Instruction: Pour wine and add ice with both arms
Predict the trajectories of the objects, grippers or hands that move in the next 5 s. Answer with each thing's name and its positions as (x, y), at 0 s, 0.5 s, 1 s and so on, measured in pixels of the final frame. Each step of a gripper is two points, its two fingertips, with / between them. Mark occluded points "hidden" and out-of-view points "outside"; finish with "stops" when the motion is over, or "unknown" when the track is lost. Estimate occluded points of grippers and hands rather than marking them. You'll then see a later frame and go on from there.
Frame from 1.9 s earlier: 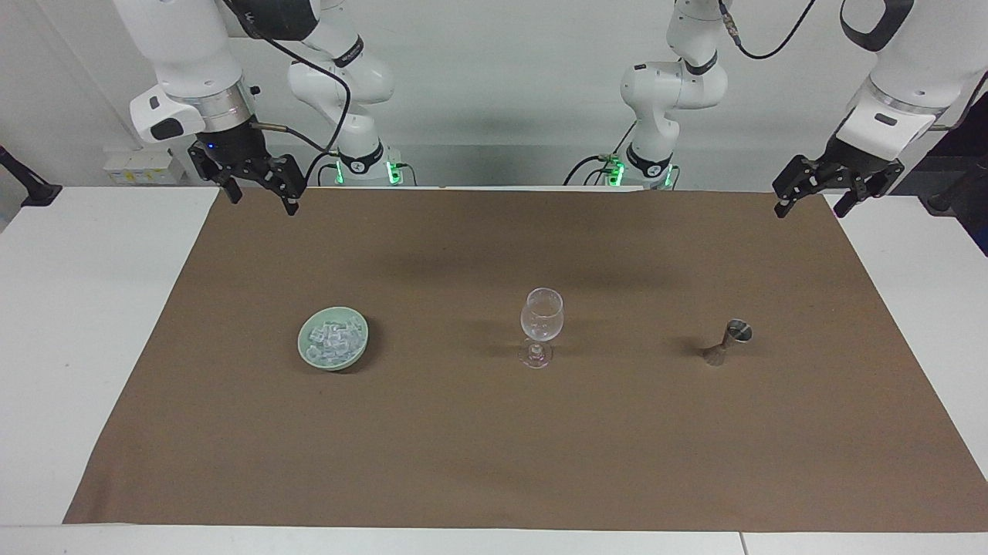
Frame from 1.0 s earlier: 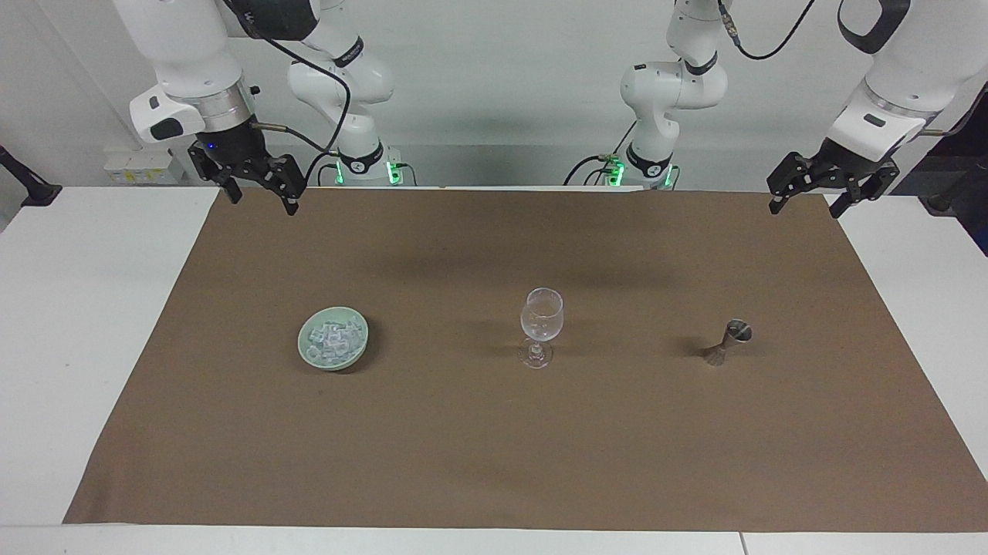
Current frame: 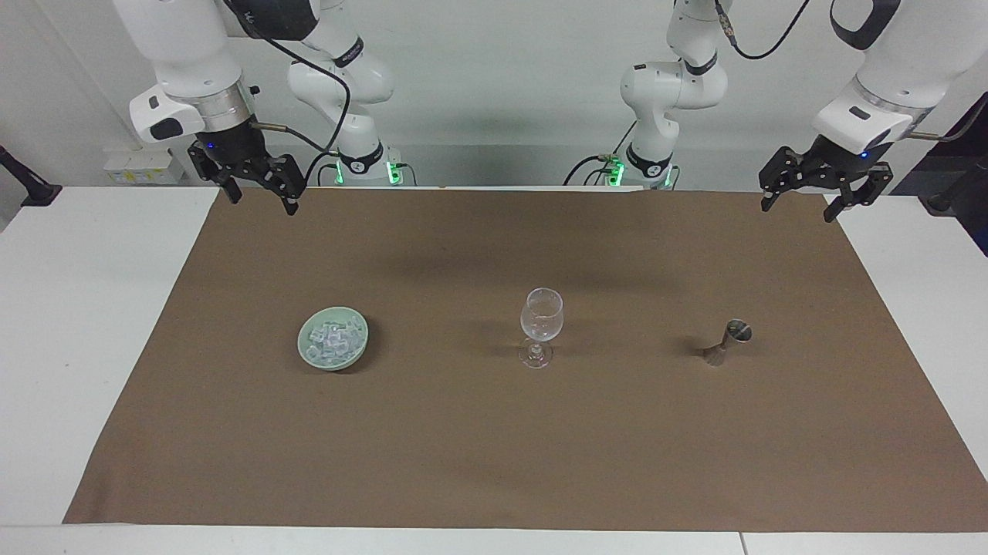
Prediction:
robot's left gripper: (768, 207)/(826, 216) (757, 203)/(817, 213) (769, 204)/(828, 216) (797, 212)/(854, 231) (811, 250)/(855, 286) (808, 288)/(838, 331) (774, 316)/(797, 360) (744, 330)/(761, 374) (727, 333)/(744, 375) (727, 334)/(742, 368) (721, 334)/(732, 362)

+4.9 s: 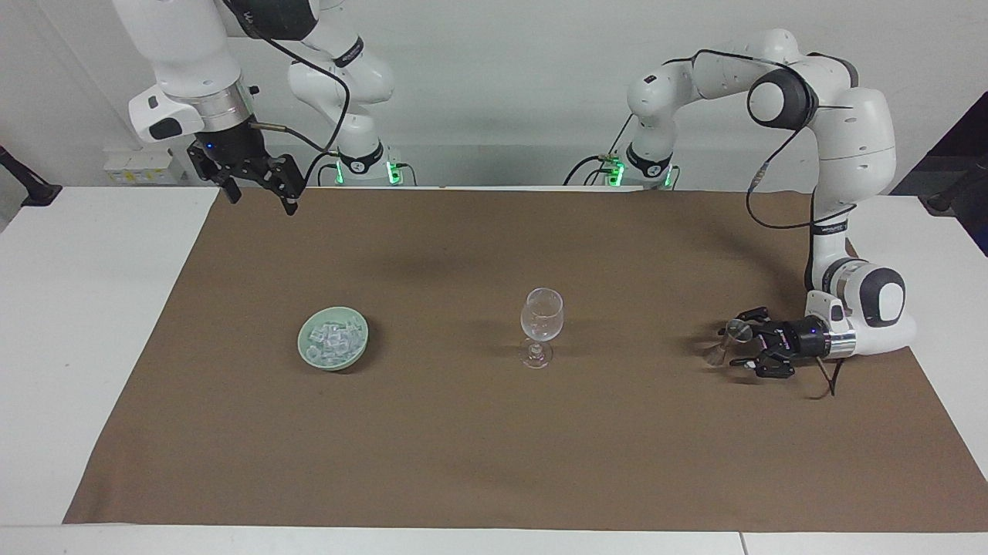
metal jigger: (727, 342) (730, 344) (726, 342) (727, 328) (676, 313) (637, 312) (613, 303) (599, 298) (597, 297) stops
robot's left gripper: (722, 334)/(733, 363) (721, 342)/(726, 353) (716, 342)/(719, 351) (715, 326)/(719, 336) (664, 313)/(666, 323) (628, 313)/(630, 323) (605, 304)/(607, 314) (592, 300)/(594, 310) (593, 297)/(595, 307) (590, 298)/(592, 308) (584, 301)/(587, 310)

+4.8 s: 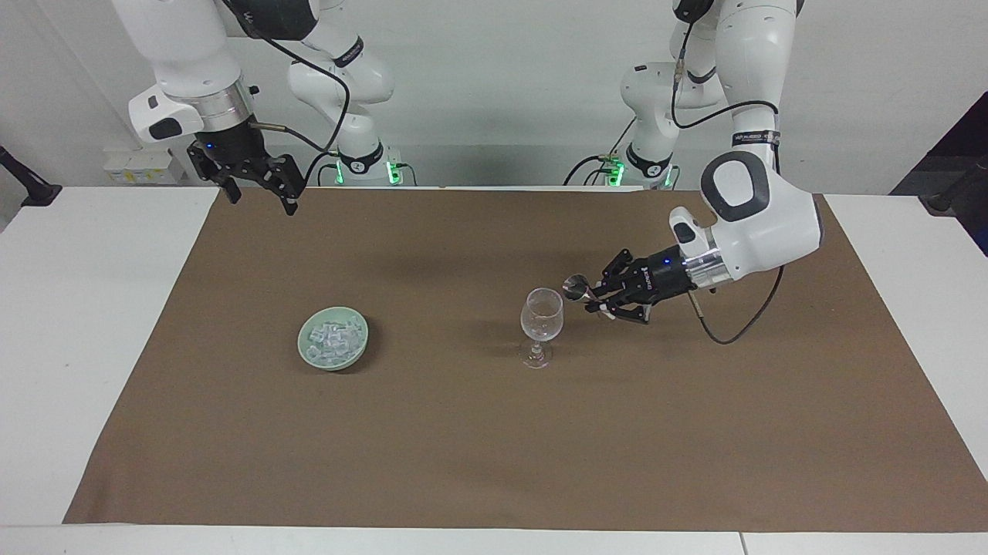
robot's left gripper: (587, 299)/(589, 309) (584, 298)/(586, 308) (583, 296)/(585, 306) (582, 294)/(584, 304) (586, 296)/(588, 306) (582, 295)/(585, 304) (585, 294)/(588, 304) (589, 295)/(592, 305) (585, 289)/(588, 298) (581, 279)/(584, 288) (589, 277)/(592, 286)

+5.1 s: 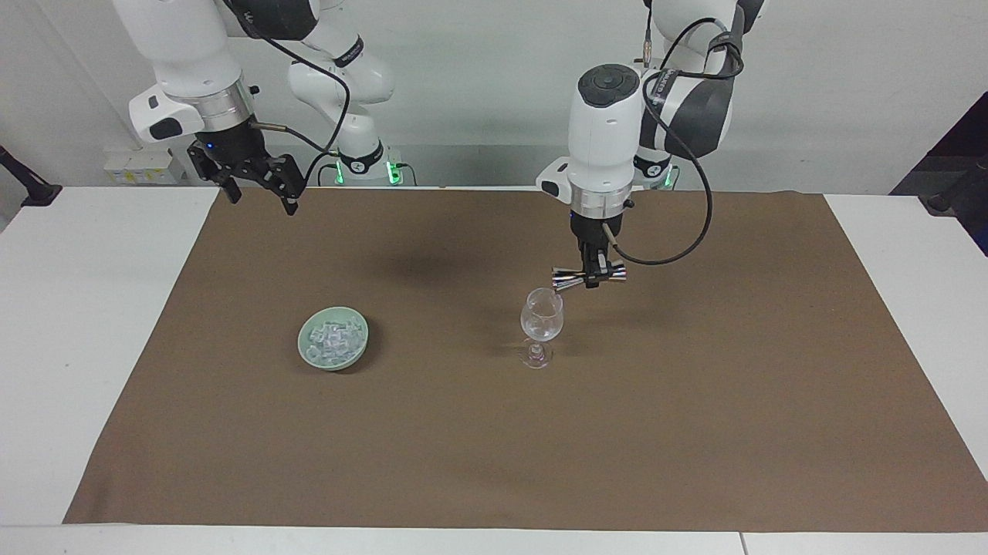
metal jigger: (590, 277) (591, 282) (641, 299) (736, 314) (780, 327) (787, 328) (777, 328) stops
robot's left gripper: (589, 277)/(592, 286) (589, 278)/(593, 287) (636, 296)/(640, 307) (733, 314)/(737, 325) (770, 328)/(775, 337) (777, 328)/(781, 338) (768, 328)/(772, 337) (762, 329)/(767, 338) (763, 329)/(767, 338) (766, 325)/(774, 341) (786, 311)/(796, 330)
robot's right gripper: (239, 199)/(291, 210) (240, 199)/(292, 210) (237, 203)/(290, 214) (250, 244)/(300, 254) (275, 294)/(322, 299) (297, 312)/(342, 316) (313, 329)/(356, 332) (323, 332)/(350, 334) (324, 333)/(350, 335) (333, 336)/(343, 337) (328, 336)/(338, 337)

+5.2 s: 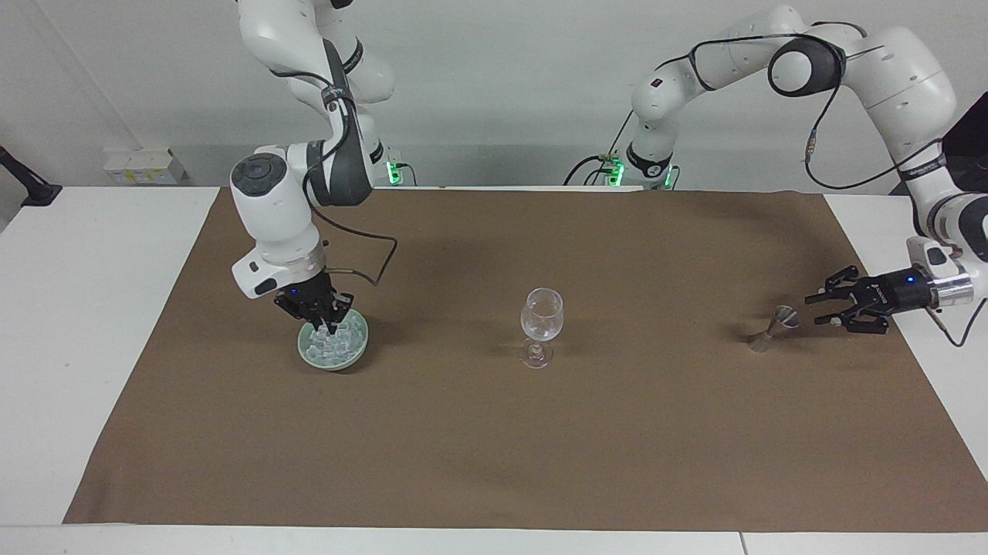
clear ice cube: (324, 330) (305, 302) (313, 288) (387, 282) (462, 278) (521, 278) (540, 286) (539, 294) (541, 315) (542, 328) (542, 328)
robot's left gripper: (806, 302)/(816, 321) (812, 263)/(823, 286) (746, 261)/(778, 287) (768, 243)/(817, 253) (778, 227)/(834, 230) (784, 226)/(840, 226) (784, 220)/(837, 217) (784, 217)/(837, 214) (774, 232)/(826, 230) (762, 233)/(815, 232) (770, 232)/(823, 232)
robot's right gripper: (322, 330)/(333, 331) (303, 297)/(315, 299) (304, 280)/(315, 282) (387, 275)/(398, 278) (464, 271)/(474, 274) (524, 274)/(534, 277) (540, 283)/(551, 286) (538, 290)/(549, 293) (536, 289)/(551, 294) (532, 288)/(554, 294) (482, 279)/(528, 292)

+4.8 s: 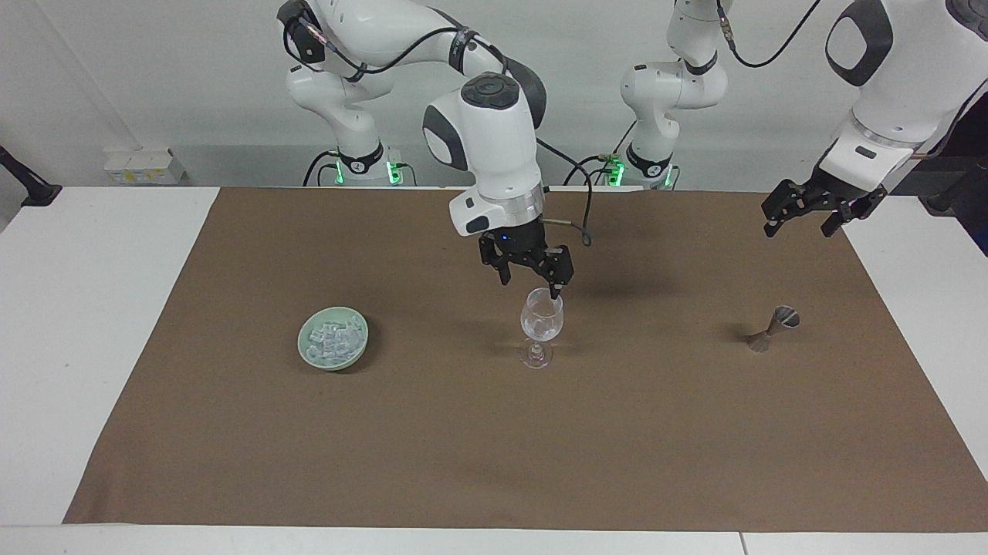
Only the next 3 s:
robot's right gripper: (512, 284)/(554, 296) (408, 256)/(456, 271) (320, 207)/(371, 220) (279, 207)/(333, 219) (268, 186)/(320, 196) stops

